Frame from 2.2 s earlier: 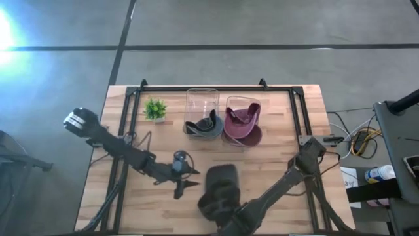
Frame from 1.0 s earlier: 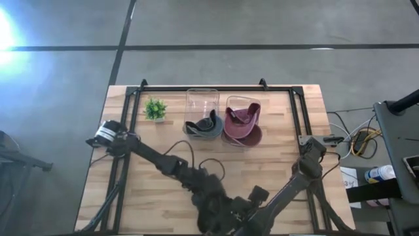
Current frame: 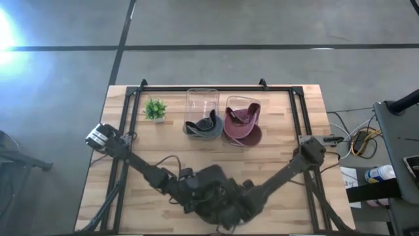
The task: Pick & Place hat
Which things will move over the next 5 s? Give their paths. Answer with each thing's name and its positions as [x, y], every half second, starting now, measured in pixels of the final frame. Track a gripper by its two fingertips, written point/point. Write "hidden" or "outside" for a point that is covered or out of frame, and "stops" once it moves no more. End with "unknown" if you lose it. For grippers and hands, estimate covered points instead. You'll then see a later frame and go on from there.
dark gray baseball cap: [214, 193] [213, 184] [212, 178] [212, 177] [212, 177] [216, 171] [217, 169] [216, 170] [216, 171] [216, 175] [219, 179]
robot's left gripper: [202, 188]/[203, 196] [201, 193]/[203, 201] [195, 171]/[197, 180] [191, 185]/[188, 194] [195, 187]/[193, 196] [198, 180]/[198, 186] [199, 179]/[199, 179] [192, 189]/[192, 189] [195, 187]/[195, 187] stops
robot's right gripper: [223, 197]/[230, 193] [221, 170]/[227, 165] [222, 164]/[228, 158] [229, 186]/[234, 180] [231, 186]/[236, 180] [226, 187]/[233, 183] [239, 178]/[247, 175] [229, 188]/[236, 187] [222, 183]/[228, 181] [251, 171]/[256, 166] [255, 187]/[256, 183]

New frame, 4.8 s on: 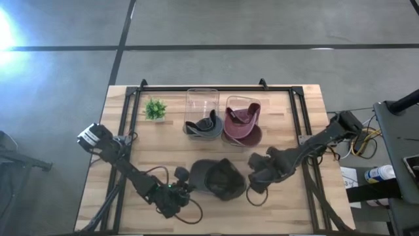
dark gray baseball cap: [217, 179] [223, 180] [222, 185] [220, 185] [219, 186] [218, 185] [216, 173] [207, 140] [203, 120] [203, 116] [201, 114]
robot's left gripper: [195, 188]/[195, 188] [203, 185]/[203, 185] [204, 189]/[204, 189] [200, 189]/[200, 189] [201, 192]/[201, 193] [199, 193]/[199, 193] [199, 187]/[199, 187] [193, 169]/[193, 169] [188, 119]/[188, 119] [196, 109]/[196, 109] [200, 117]/[200, 117]
robot's right gripper: [257, 173]/[260, 168] [239, 189]/[239, 187] [222, 174]/[223, 172] [237, 186]/[237, 185] [221, 200]/[222, 198] [218, 192]/[218, 191] [230, 177]/[231, 175] [239, 168]/[240, 166] [255, 151]/[256, 150] [263, 145]/[265, 144] [269, 134]/[271, 133]

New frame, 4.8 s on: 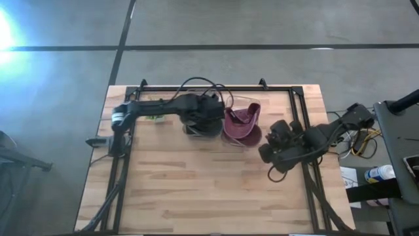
dark gray baseball cap: [203, 113] [198, 114] [192, 115] [190, 115] [190, 115] [189, 115] [185, 116] [179, 117] [179, 117] [189, 113] [192, 111]
folded blue-gray cap: [204, 125] [199, 123] [193, 122] [192, 121] [192, 121] [192, 121] [189, 121] [181, 122] [181, 123] [189, 119] [191, 118]
clear plastic bin: [202, 114] [196, 113] [191, 113] [190, 113] [189, 113] [189, 113] [186, 114] [182, 114] [182, 114] [191, 111] [193, 110]
robot's left gripper: [201, 114]/[201, 114] [202, 119]/[202, 119] [197, 115]/[197, 115] [195, 113]/[198, 115] [194, 105]/[198, 108] [205, 98]/[208, 102] [199, 101]/[202, 104] [195, 100]/[198, 103] [194, 103]/[197, 106] [204, 99]/[208, 101] [204, 87]/[207, 90]
robot's right gripper: [266, 137]/[268, 135] [273, 133]/[274, 132] [275, 133]/[276, 132] [275, 132]/[276, 131] [273, 135]/[274, 134] [257, 127]/[258, 126] [259, 117]/[261, 117] [259, 117]/[261, 117] [260, 118]/[262, 117] stops

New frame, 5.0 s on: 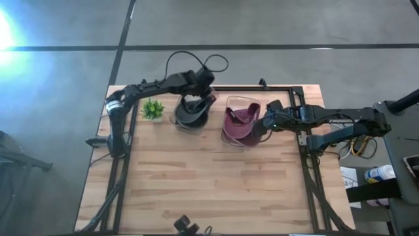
dark gray baseball cap: [192, 111] [195, 113] [197, 114] [204, 115] [204, 115] [204, 115] [205, 114] stops
folded blue-gray cap: [191, 118] [194, 119] [197, 120] [205, 122] [206, 122] [206, 122] [206, 121] [206, 121] stops
clear plastic bin: [193, 110] [195, 111] [198, 111] [203, 113] [204, 113] [204, 113] [204, 112] [204, 112] stops
clear plastic bin: [241, 121] [241, 121] [241, 121] [241, 121] [241, 121] [240, 119] [238, 114] [238, 111] stops
folded maroon cap: [242, 121] [242, 121] [242, 121] [242, 121] [241, 121] [240, 119] [239, 115] [239, 112] stops
folded dark maroon cap: [244, 130] [244, 130] [244, 130] [244, 130] [243, 130] [243, 128] [242, 123] [242, 119] stops
robot's left gripper: [204, 87]/[207, 90] [185, 92]/[187, 96] [192, 111]/[194, 115] [201, 103]/[204, 107] [196, 107]/[198, 112] [183, 119]/[186, 123] [177, 125]/[180, 129] [183, 128]/[186, 131] [185, 128]/[188, 132] [183, 132]/[186, 136] [195, 138]/[196, 143]
robot's right gripper: [262, 120]/[263, 120] [264, 121]/[266, 120] [264, 121]/[266, 120] [264, 122]/[266, 121] [268, 147]/[269, 145] [256, 152]/[257, 151] [253, 139]/[255, 138] [253, 134]/[254, 133] [255, 135]/[257, 134] [265, 139]/[266, 138] [272, 149]/[272, 148]

